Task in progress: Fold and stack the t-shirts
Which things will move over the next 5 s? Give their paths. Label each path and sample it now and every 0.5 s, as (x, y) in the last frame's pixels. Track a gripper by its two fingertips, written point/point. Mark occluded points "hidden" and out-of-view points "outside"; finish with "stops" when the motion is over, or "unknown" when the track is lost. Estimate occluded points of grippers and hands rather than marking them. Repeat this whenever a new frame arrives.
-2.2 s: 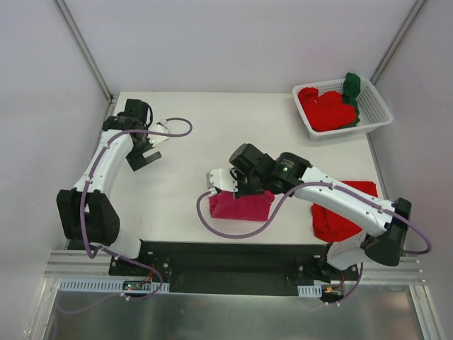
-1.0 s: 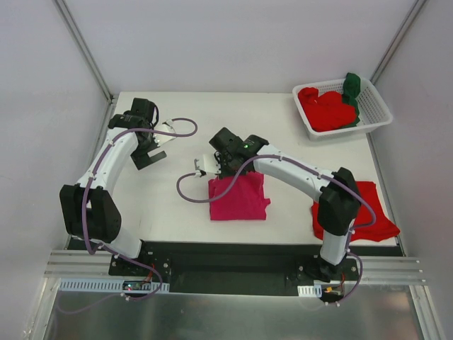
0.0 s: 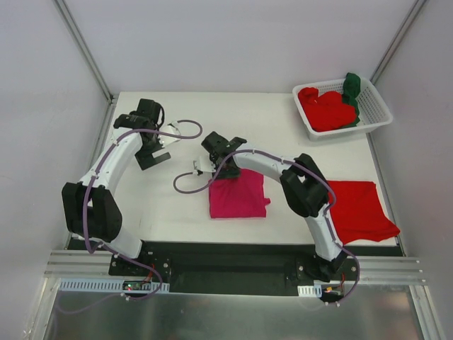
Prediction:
pink t-shirt: (238, 193) (237, 192) (237, 192) (237, 192) (237, 191) (231, 187) stops
robot's left gripper: (132, 142)/(143, 166) (138, 144)/(149, 167) (175, 133)/(186, 155) (210, 161)/(218, 180) (216, 172)/(224, 188) (210, 162)/(219, 181) (218, 135)/(228, 156) (220, 160)/(229, 179) (221, 160)/(231, 179) (220, 160)/(229, 180) (224, 144)/(233, 165)
robot's right gripper: (236, 172)/(234, 160) (243, 158)/(245, 136) (265, 213)/(262, 191) stops

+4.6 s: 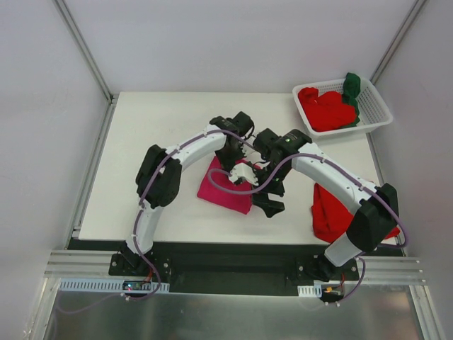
pink t-shirt: (229, 185) (229, 185) (229, 182) (228, 181) (228, 181) (228, 181) (227, 181) (219, 175) (219, 181) (229, 188) (231, 187)
robot's left gripper: (220, 156)/(228, 177) (225, 145)/(234, 166) (222, 151)/(230, 171) (217, 139)/(226, 161) (213, 162)/(223, 182) (228, 166)/(237, 186) (227, 171)/(236, 190) (223, 162)/(218, 183) (230, 176)/(211, 190) (255, 176)/(234, 190) (215, 138)/(212, 163)
robot's right gripper: (268, 217)/(264, 194) (268, 215)/(263, 193) (268, 215)/(263, 193) (268, 215)/(263, 193) (271, 207)/(268, 184) (289, 192)/(292, 168) (295, 196)/(298, 173) (297, 197)/(300, 172) (298, 198)/(300, 173) (298, 196)/(300, 172) (283, 189)/(286, 164)

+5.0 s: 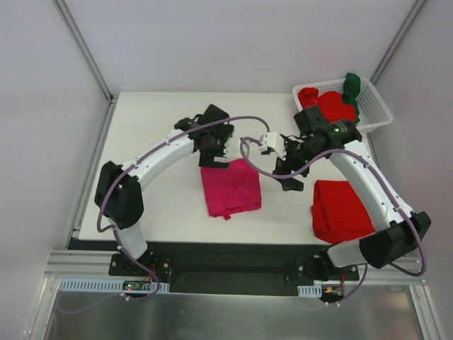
robot's left gripper: (215, 138)/(211, 163) (158, 159)/(170, 178) (130, 143)/(149, 158) (128, 152)/(147, 168) (129, 153)/(148, 168) (129, 151)/(147, 167) (129, 150)/(148, 165) (132, 149)/(150, 166) stops
robot's right gripper: (283, 189)/(286, 164) (261, 211)/(259, 188) (235, 214)/(231, 191) (218, 213)/(216, 188) (224, 221)/(222, 196) (226, 211)/(225, 187) (228, 205)/(227, 181) (231, 209)/(230, 185) (224, 206)/(224, 182) (220, 212)/(220, 188) (225, 216)/(224, 192)

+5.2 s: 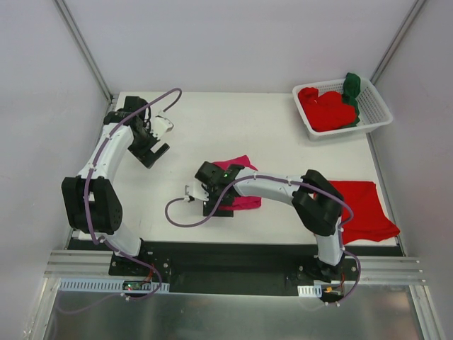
pink t-shirt: (231, 186) (231, 186) (231, 184) (231, 181) (231, 179) (231, 177) (232, 177) (234, 176) stops
robot's left gripper: (133, 149)/(151, 166) (136, 150)/(153, 167) (136, 149)/(153, 167) (138, 149)/(154, 167) (140, 148)/(156, 166) (140, 148)/(155, 166) (141, 147)/(156, 165) (141, 145)/(156, 164) stops
robot's right gripper: (226, 213)/(225, 189) (222, 207)/(222, 183) (230, 208)/(229, 184) (233, 202)/(231, 179) (231, 195)/(230, 171) (237, 196)/(237, 173) (243, 192)/(242, 168) (242, 184)/(245, 159) (231, 187)/(243, 171) (239, 198)/(252, 183) (247, 196)/(260, 179)

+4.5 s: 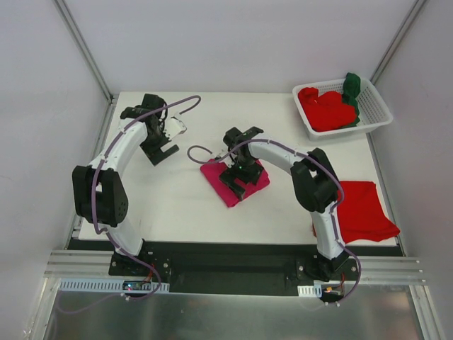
robot's left gripper: (142, 144)/(156, 164) (144, 144)/(157, 164) (144, 144)/(157, 164) (138, 145)/(152, 166) (135, 148)/(149, 169) (135, 148)/(149, 169) (133, 152)/(147, 172) (132, 150)/(146, 171) (139, 131)/(156, 150) (183, 152)/(200, 163) (201, 168)/(216, 177)
robot's right gripper: (241, 200)/(254, 185) (246, 194)/(259, 177) (238, 189)/(250, 171) (232, 190)/(244, 170) (238, 188)/(244, 168) (242, 187)/(252, 170) (222, 190)/(240, 186) (247, 173)/(262, 163) (250, 180)/(266, 181) (253, 183)/(270, 185) (252, 185)/(268, 192)

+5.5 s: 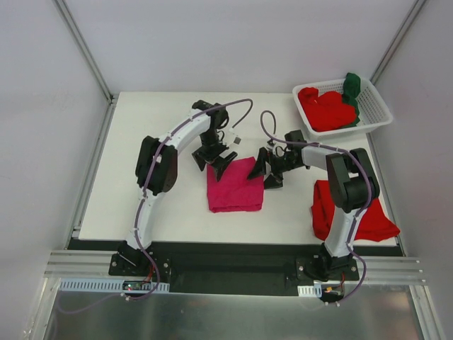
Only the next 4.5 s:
pink t-shirt: (235, 185) (235, 185) (236, 187) (231, 187) (230, 187) (226, 184) (224, 183) (225, 182) (230, 181) (244, 177)
robot's left gripper: (203, 170)/(219, 181) (213, 172)/(227, 184) (216, 173)/(231, 186) (214, 173)/(229, 186) (212, 173)/(227, 185) (201, 167)/(218, 177) stops
robot's right gripper: (247, 179)/(259, 188) (249, 183)/(261, 192) (244, 189)/(256, 197) (236, 186)/(245, 196) (234, 187)/(245, 196) (240, 190)/(247, 194) (238, 188)/(244, 192) (238, 190)/(239, 190) (248, 188)/(249, 188) (258, 179)/(258, 179)

